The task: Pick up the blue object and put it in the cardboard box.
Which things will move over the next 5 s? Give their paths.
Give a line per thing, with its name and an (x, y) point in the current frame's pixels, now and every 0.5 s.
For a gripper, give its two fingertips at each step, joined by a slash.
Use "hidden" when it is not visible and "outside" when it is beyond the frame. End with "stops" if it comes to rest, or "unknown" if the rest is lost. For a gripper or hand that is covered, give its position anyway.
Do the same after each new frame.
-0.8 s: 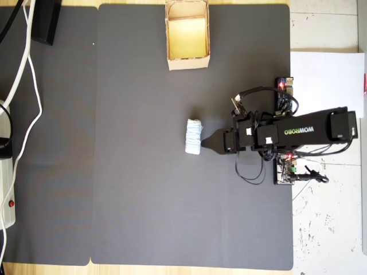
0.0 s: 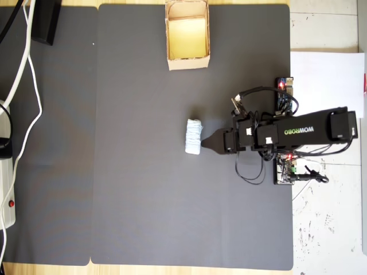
black robot gripper: (201, 143)/(203, 144) (201, 143)/(203, 144) (201, 143)/(203, 144) (201, 143)/(203, 144) (201, 143)/(203, 144) (200, 142)/(204, 143) (200, 142)/(206, 143) (198, 141)/(207, 142) (193, 139)/(205, 141) (187, 138)/(203, 140) (184, 138)/(201, 139)

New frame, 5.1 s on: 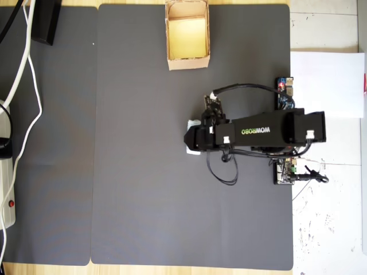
light blue spool of string: (194, 137) (193, 135) (197, 132) (195, 95) (192, 58) (188, 26) (182, 18) stops
black robot gripper: (185, 139)/(200, 139) (185, 137)/(198, 138) (189, 134)/(202, 136) (187, 93)/(199, 99) (186, 52)/(196, 63) (184, 18)/(193, 35) (182, 19)/(191, 44) (177, 60)/(185, 79) (181, 108)/(189, 118) (190, 122)/(195, 128) (199, 136)/(201, 138)

